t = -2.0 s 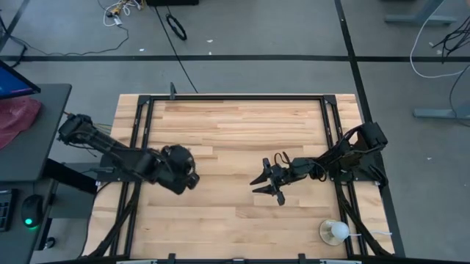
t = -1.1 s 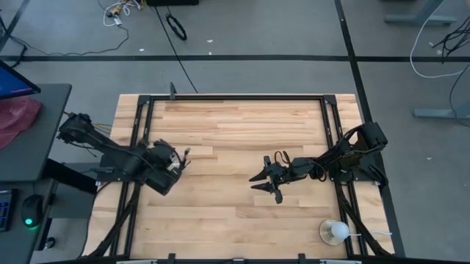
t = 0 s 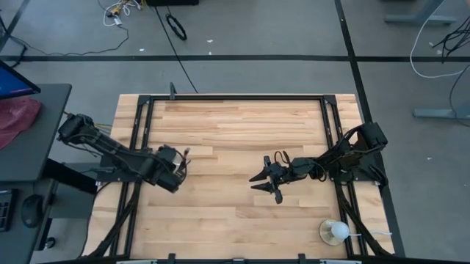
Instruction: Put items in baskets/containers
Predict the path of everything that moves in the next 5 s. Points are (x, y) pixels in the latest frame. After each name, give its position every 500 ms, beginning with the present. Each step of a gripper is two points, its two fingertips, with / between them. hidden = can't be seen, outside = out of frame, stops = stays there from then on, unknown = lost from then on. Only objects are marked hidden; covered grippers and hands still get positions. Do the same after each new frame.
robot's left gripper: (167, 161)/(171, 164) (173, 155)/(178, 159) (195, 153)/(195, 154) (197, 153)/(197, 153) (203, 157)/(203, 157) (205, 157)/(205, 157) (205, 152)/(205, 152) (210, 143)/(210, 143) (185, 147)/(185, 147) (181, 150)/(181, 150) (184, 154)/(184, 154)
robot's right gripper: (251, 188)/(249, 182) (254, 183)/(252, 177) (279, 169)/(279, 169) (293, 167)/(293, 167) (300, 163)/(300, 162) (296, 162)/(296, 162) (294, 151)/(294, 151) stops

